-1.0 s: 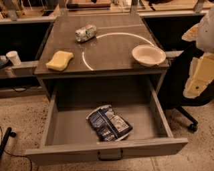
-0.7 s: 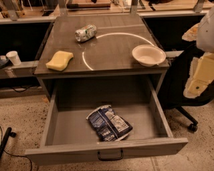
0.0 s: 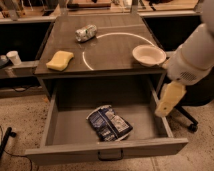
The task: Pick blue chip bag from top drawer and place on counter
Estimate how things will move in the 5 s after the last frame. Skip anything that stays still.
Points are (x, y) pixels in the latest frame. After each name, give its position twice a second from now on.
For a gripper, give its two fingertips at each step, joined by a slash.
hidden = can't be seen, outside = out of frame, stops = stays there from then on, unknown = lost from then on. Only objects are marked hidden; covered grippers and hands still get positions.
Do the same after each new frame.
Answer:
blue chip bag: (109, 124) (109, 124) (109, 124) (109, 124) (109, 124) (109, 124) (108, 124) (107, 124) (106, 125) (110, 116) (112, 101)
robot gripper: (159, 115)/(164, 66) (149, 121)/(154, 78) (140, 124)/(147, 83) (130, 122)/(137, 87) (120, 123)/(129, 92) (112, 127)/(121, 99) (109, 128)/(117, 106) (109, 127)/(114, 113) (110, 126)/(111, 121) (112, 114)/(114, 109) (113, 98)/(114, 93)

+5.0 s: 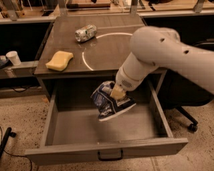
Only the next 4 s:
blue chip bag: (112, 101) (112, 87) (105, 81) (99, 73) (99, 68) (99, 59) (102, 47) (108, 46) (112, 58)
robot gripper: (113, 98)/(114, 93) (112, 82)/(114, 78) (107, 77)/(108, 72) (102, 69)/(103, 64) (101, 64)/(103, 59) (100, 55)/(102, 51) (104, 44)/(106, 40) (106, 40)/(110, 32) (102, 43)/(113, 25)

